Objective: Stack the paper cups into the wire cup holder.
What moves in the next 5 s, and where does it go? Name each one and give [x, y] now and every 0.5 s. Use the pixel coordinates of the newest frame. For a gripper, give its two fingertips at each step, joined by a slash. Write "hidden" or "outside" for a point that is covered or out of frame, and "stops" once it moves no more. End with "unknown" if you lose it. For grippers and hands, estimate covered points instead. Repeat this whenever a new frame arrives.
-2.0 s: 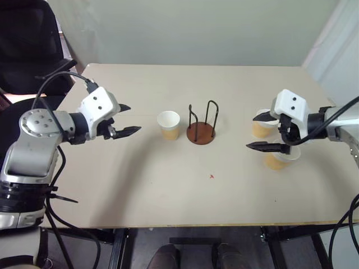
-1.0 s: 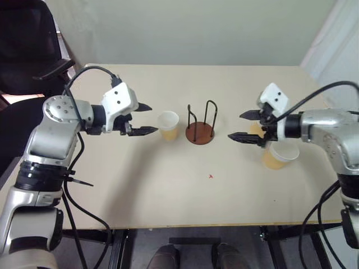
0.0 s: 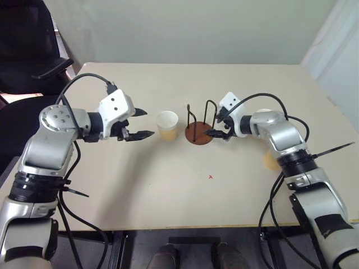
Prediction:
wire cup holder with wooden base: [201, 125] [203, 138] [206, 153] [208, 169] [206, 166] stops
white and tan paper cup: [261, 123] [261, 123] [261, 123] [261, 123] [261, 123] [261, 123] [261, 123] [261, 123] [254, 123] [244, 122] [229, 127]
left gripper: [148, 114]/[155, 133] [152, 121]/[158, 141] [160, 131]/[163, 152] [167, 141]/[168, 163] [171, 143]/[171, 165] [172, 144]/[172, 165] [173, 145]/[173, 166] [174, 147]/[174, 169] [167, 146]/[166, 168] [158, 145]/[157, 167] [151, 144]/[149, 165]
right gripper: [215, 118]/[204, 132] [216, 130]/[208, 140] [218, 145]/[214, 152] [220, 160]/[219, 164] [232, 143]/[230, 151] [249, 123]/[245, 137] [261, 108]/[255, 126] [263, 119]/[259, 128] [257, 123]/[253, 131] [251, 124]/[246, 133] [238, 131]/[233, 142]

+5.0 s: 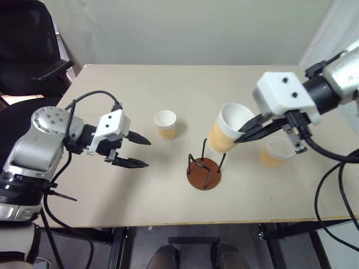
white and tan paper cup: [229, 127] [215, 140] [213, 146] [207, 159] [205, 162] [205, 163] [205, 163] [207, 163] stops
white and tan paper cup: [166, 124] [166, 124] [166, 124] [166, 124] [166, 124] [166, 124] [166, 124] [170, 123] [167, 122] [176, 111] [203, 122]
left gripper: [151, 144]/[149, 165] [150, 133]/[149, 154] [142, 111]/[145, 132] [139, 103]/[143, 124] [148, 104]/[150, 125] [155, 113]/[153, 132] [162, 112]/[160, 131] [168, 115]/[167, 129] [167, 129]/[168, 132] [173, 115]/[176, 120] [195, 124]/[198, 133]
right gripper: [238, 131]/[233, 142] [222, 143]/[220, 153] [219, 150]/[218, 158] [216, 144]/[220, 155] [226, 101]/[223, 121] [237, 94]/[230, 115] [240, 98]/[233, 118] [242, 101]/[236, 122] [249, 109]/[242, 129] [259, 117]/[255, 136] [284, 129]/[282, 155]

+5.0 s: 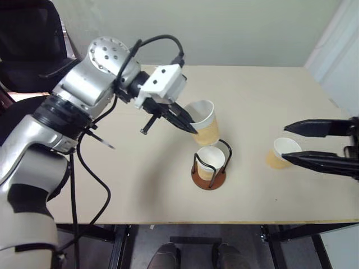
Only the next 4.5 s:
white and tan paper cup: [203, 122] [207, 135] [211, 149] [214, 159] [213, 159] [213, 159] stops
white and tan paper cup: [283, 154] [285, 154] [286, 155] [288, 156] [287, 156] [286, 155] [269, 150] [229, 135] [213, 149] [212, 156]
left gripper: [195, 124]/[198, 133] [207, 114]/[203, 132] [219, 103]/[208, 131] [214, 94]/[202, 127] [178, 111]/[172, 140] [169, 109]/[166, 139] [163, 109]/[159, 140] [163, 114]/[158, 146] [164, 114]/[159, 147] [159, 108]/[159, 137]
right gripper: [284, 129]/[282, 155] [285, 130]/[279, 157] [286, 131]/[276, 159] [289, 139]/[275, 165] [291, 153]/[284, 176] [286, 158]/[282, 172] [274, 154]/[269, 163] [240, 140]/[234, 152] [220, 151]/[227, 160] [254, 85]/[250, 113]

